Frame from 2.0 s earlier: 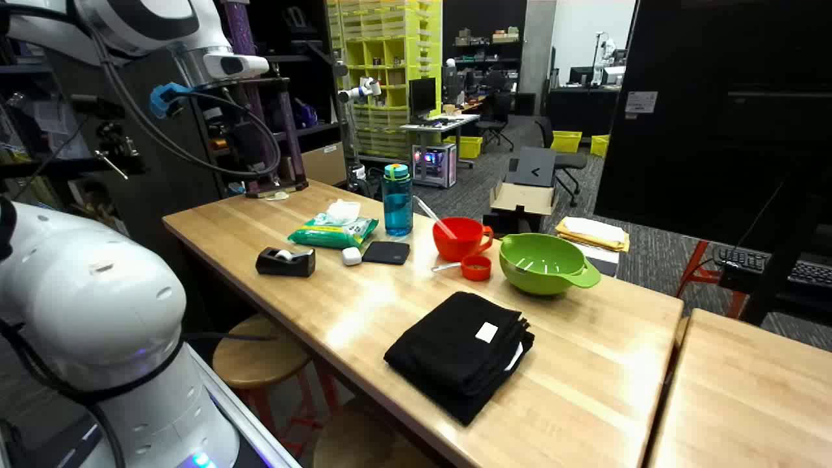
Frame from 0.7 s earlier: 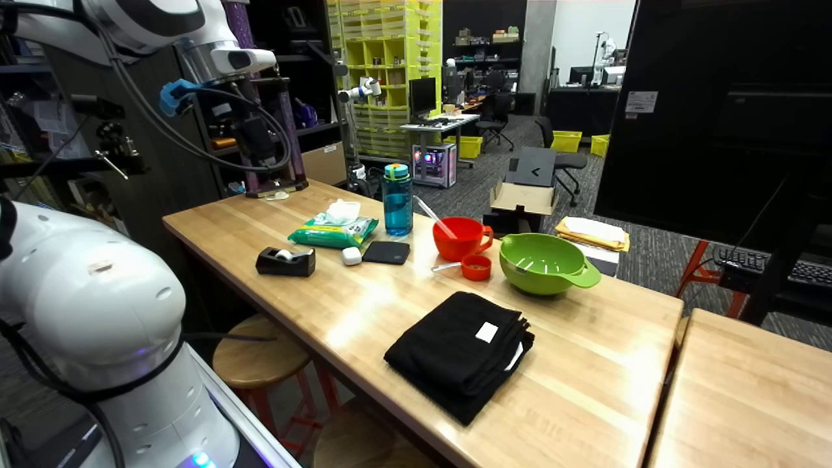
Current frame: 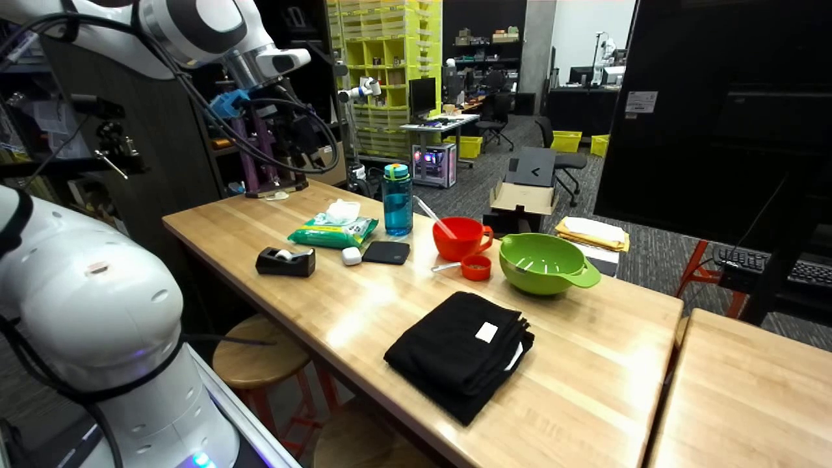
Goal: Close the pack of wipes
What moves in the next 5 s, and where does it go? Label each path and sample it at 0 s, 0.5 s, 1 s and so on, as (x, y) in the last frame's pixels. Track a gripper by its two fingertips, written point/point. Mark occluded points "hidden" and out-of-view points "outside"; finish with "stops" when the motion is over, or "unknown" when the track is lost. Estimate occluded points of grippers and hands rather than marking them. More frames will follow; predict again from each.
gripper: (322, 171)/(304, 167) (335, 169)/(314, 163) (343, 167)/(322, 159) (351, 167)/(330, 158) (354, 167)/(332, 159) (354, 167)/(333, 159) (359, 172)/(337, 164) (364, 170)/(340, 163) (360, 173)/(335, 167) (365, 174)/(340, 170) (365, 177)/(340, 174)

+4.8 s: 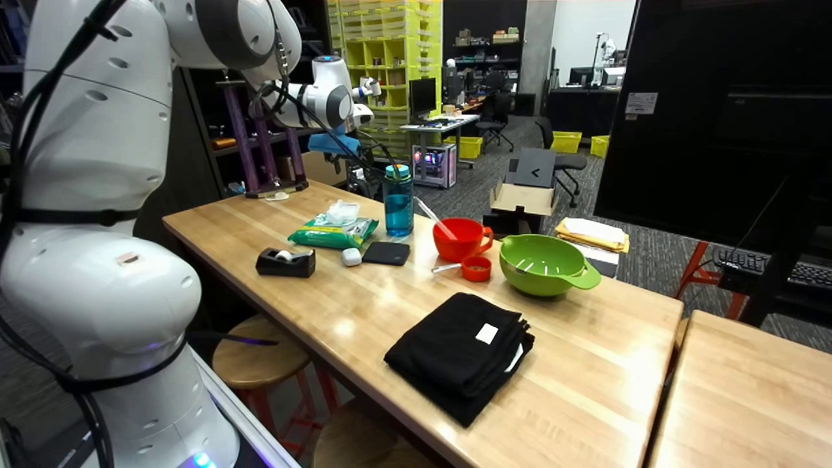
gripper: (366, 175)/(340, 172) (360, 180)/(335, 177) (350, 187)/(326, 184) (350, 190)/(325, 187) (348, 198)/(324, 195) (349, 202)/(324, 199) (351, 202)/(327, 199) (353, 202)/(328, 200) (351, 204)/(326, 202) (352, 199)/(327, 197) (356, 197)/(332, 196)

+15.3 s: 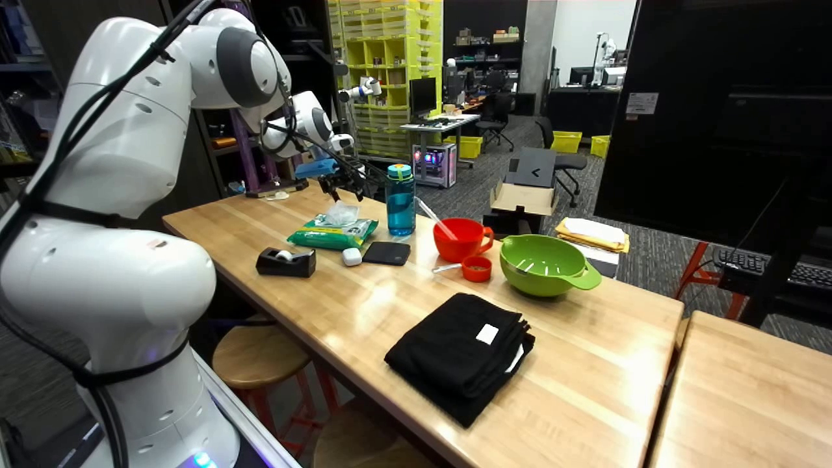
gripper: (361, 199)/(340, 201) (361, 202)/(340, 205) (360, 204)/(339, 206) (357, 206)/(336, 207) (356, 204)/(336, 205) (352, 204)/(332, 205) (349, 203)/(328, 204) (345, 203)/(325, 203) (343, 208)/(324, 207) (344, 213)/(325, 211) (349, 218)/(331, 215)

